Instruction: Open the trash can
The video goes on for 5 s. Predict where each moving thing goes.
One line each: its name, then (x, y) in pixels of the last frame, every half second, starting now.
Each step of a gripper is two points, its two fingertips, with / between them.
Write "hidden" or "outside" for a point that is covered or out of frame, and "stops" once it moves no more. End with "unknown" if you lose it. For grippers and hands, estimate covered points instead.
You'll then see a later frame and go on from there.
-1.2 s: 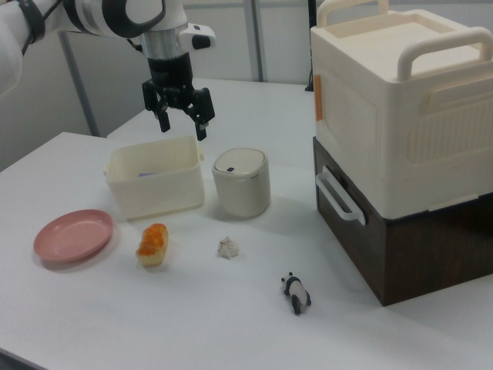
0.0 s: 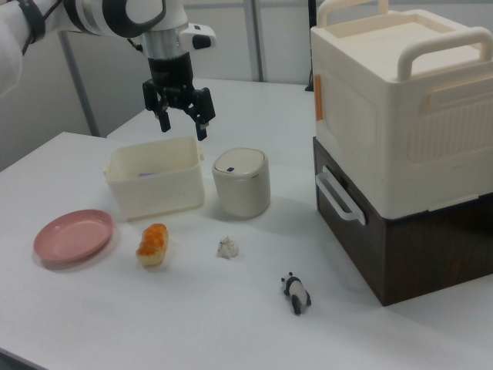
gripper: (202, 138)/(169, 131) (202, 138)/(169, 131) (202, 139)/(169, 131) (202, 139)/(169, 131) (203, 140)/(169, 133) (200, 141)/(175, 136) (198, 147)/(198, 147) (224, 147)/(224, 147) (232, 153)/(232, 153) (234, 161)/(234, 161) (228, 167)/(227, 167)

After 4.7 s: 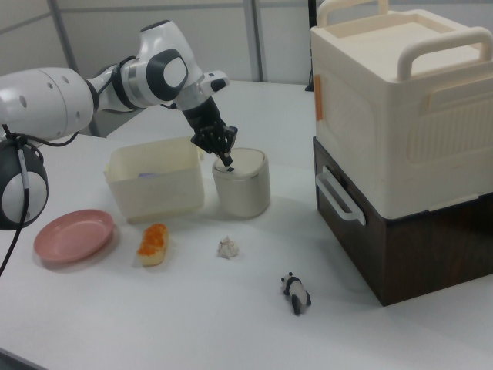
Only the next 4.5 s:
small cream trash can: (242, 182) (242, 182) (242, 182) (242, 179) (243, 174) stops
gripper: (230, 164)/(230, 164) (229, 168)/(229, 168) (234, 170)/(234, 170) (235, 170)/(235, 170) (238, 139)/(238, 139) (223, 141)/(222, 141) (206, 131)/(196, 128) (203, 125)/(168, 118) stops

